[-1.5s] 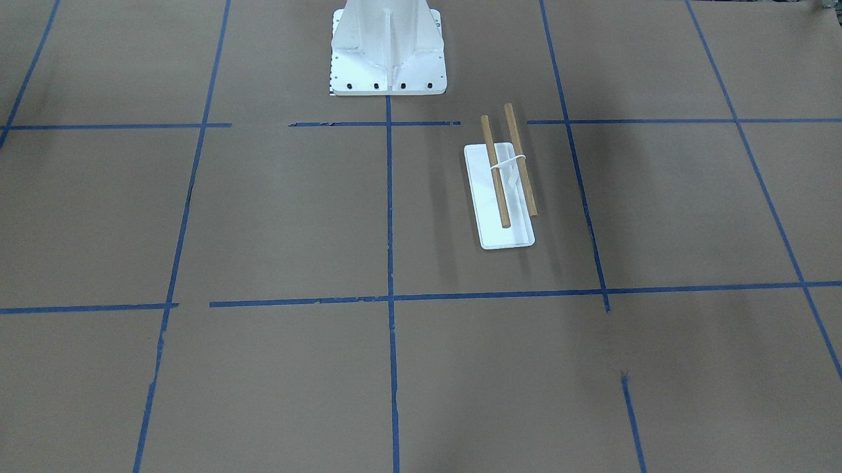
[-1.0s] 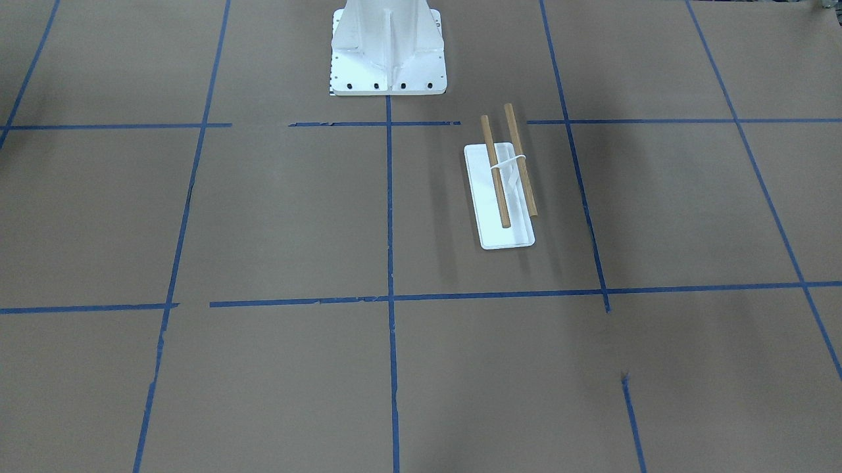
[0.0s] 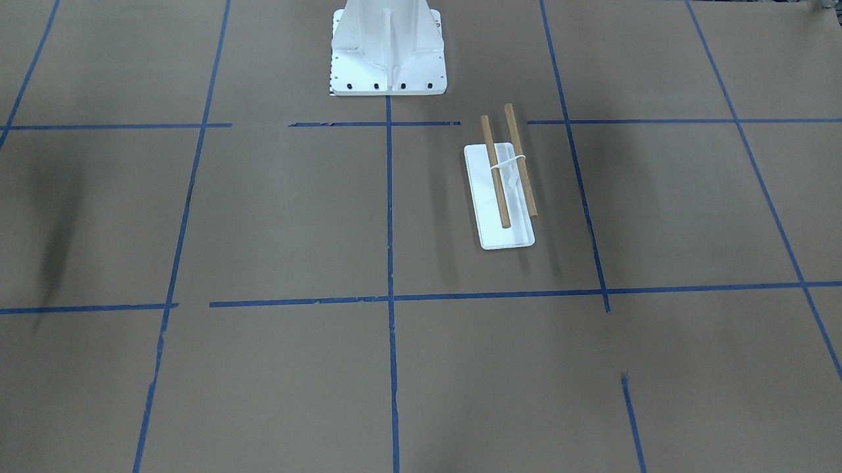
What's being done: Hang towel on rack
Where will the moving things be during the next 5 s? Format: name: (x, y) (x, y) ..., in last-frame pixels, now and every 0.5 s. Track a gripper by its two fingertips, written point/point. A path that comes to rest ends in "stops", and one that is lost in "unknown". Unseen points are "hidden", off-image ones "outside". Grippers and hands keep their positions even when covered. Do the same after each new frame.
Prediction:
purple towel: hidden hidden hidden (251, 184) (336, 132) (375, 102) (388, 84) (396, 74) stops
robot's left gripper: outside outside (810, 228)/(765, 211) (701, 228)/(669, 207) (565, 205)/(547, 196) (481, 174)/(464, 174) (430, 144)/(412, 149) (405, 127)/(386, 134) (399, 123)/(380, 129) (387, 127)/(381, 128) (386, 126)/(385, 127)
robot's right gripper: outside (5, 197)/outside (142, 176)/(138, 179) (256, 148)/(251, 151) (347, 85)/(343, 89) (379, 46)/(376, 51) (387, 32)/(384, 37) (396, 25)/(392, 31) (398, 22)/(394, 27) (396, 21)/(393, 27) (389, 22)/(385, 29)

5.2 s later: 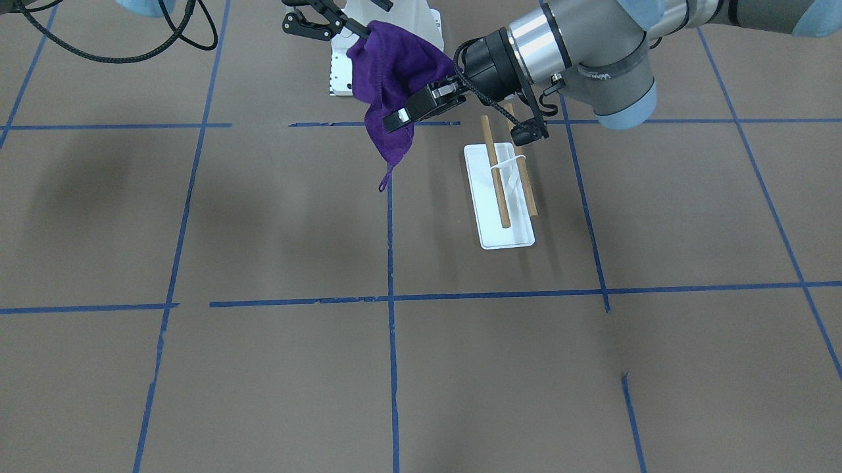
purple towel: (396, 81) (395, 112) (393, 140) (379, 138) (375, 139) (422, 155) (461, 167) (482, 171) (505, 166) (518, 168) (509, 174)
robot's left gripper: (385, 126)/(384, 126) (384, 126)/(384, 126) (381, 120)/(380, 120) (367, 100)/(366, 99) (365, 106)/(364, 106) (410, 121)/(409, 120) (468, 141)/(468, 140) (487, 145)/(486, 145) (538, 138)/(537, 138) (569, 154)/(568, 154) (581, 167)/(580, 167)
robot's right gripper: (392, 10)/(378, 36) outside/(338, 50) outside/(203, 55) (37, 95)/outside outside outside outside outside outside stops

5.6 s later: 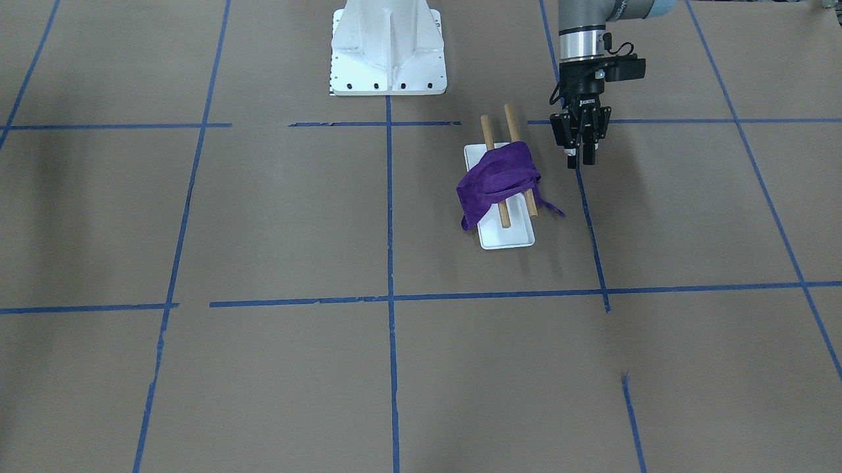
robot's left gripper: (585, 167)/(574, 169) (589, 148)/(556, 156) (611, 142)/(573, 150) (651, 153)/(604, 156) (693, 179)/(641, 175) (799, 196)/(741, 187) outside outside outside stops

